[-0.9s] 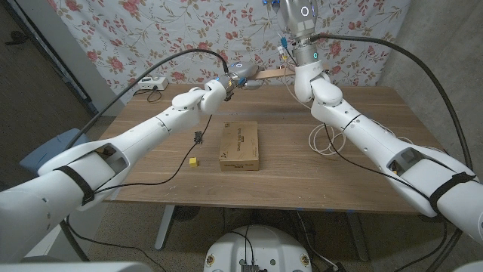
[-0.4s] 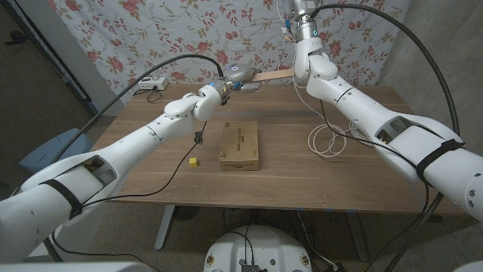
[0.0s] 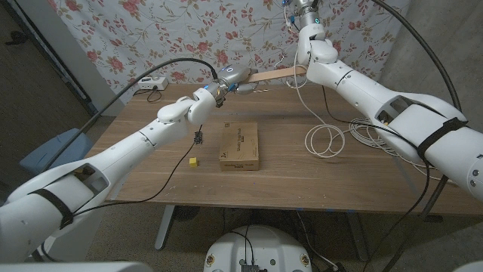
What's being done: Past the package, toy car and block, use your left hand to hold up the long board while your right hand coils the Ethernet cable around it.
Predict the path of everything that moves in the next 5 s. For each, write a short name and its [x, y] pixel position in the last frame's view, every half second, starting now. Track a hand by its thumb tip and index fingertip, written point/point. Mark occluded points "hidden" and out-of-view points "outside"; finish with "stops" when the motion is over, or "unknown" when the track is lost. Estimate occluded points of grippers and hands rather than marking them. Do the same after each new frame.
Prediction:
long wooden board: [278, 73] [278, 73] [278, 73] [278, 73] [279, 76] [279, 82] [278, 92] [274, 105] [268, 116] [263, 125] [262, 133]
white Ethernet cable: [350, 128] [350, 127] [350, 127] [349, 127] [349, 127] [350, 129] [350, 132] [349, 134] [349, 136] stops
left robot hand: [257, 85]/[257, 72] [255, 85]/[255, 72] [255, 85]/[255, 72] [255, 86]/[255, 72] [256, 88]/[254, 75] [256, 93]/[252, 80] [254, 101]/[252, 87] [251, 112]/[248, 99] [247, 120]/[245, 108] [242, 126]/[244, 116] [243, 132]/[243, 121]
right robot hand: outside [283, 30]/[281, 24] [270, 47]/[276, 39] [264, 43]/[274, 45] [276, 36]/[281, 44] [285, 14]/[285, 22] outside outside outside outside outside

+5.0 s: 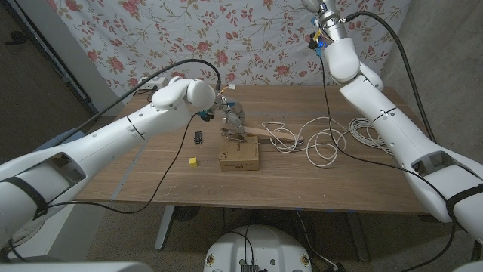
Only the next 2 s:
left robot hand: [243, 133]/[243, 122] [248, 122]/[248, 106] [252, 108]/[249, 88] [243, 82]/[237, 63] [230, 63]/[223, 48]
right robot hand: outside outside [294, 0]/[289, 3] [292, 6]/[287, 10] [294, 14]/[287, 17]

